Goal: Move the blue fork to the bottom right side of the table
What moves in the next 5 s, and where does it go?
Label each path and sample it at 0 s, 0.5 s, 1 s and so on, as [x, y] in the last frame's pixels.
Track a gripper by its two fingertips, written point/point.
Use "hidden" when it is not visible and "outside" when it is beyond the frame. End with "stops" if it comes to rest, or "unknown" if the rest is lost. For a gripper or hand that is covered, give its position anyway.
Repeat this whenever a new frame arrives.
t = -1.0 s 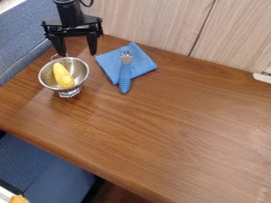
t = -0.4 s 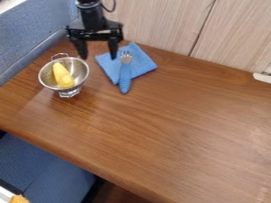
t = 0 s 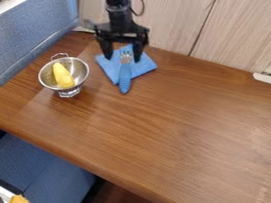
blue-handled fork: [125, 72] [125, 72] [125, 72] [129, 73] [129, 73] [127, 62] [137, 63] [158, 88] [168, 125] [169, 137] [170, 144]
black robot gripper: [108, 58]/[137, 62] [107, 69]/[134, 73] [105, 79]/[132, 85] [117, 85]/[135, 88] [118, 86]/[134, 89] [116, 75]/[133, 78] [127, 74]/[143, 78] [145, 100]/[162, 107] [149, 136]/[165, 147] [148, 149]/[164, 160] [146, 156]/[167, 171]

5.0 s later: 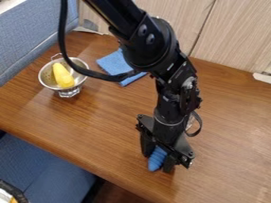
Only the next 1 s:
black robot gripper: [146, 156]/[167, 171] [143, 144]/[170, 165] [141, 118]/[171, 136]

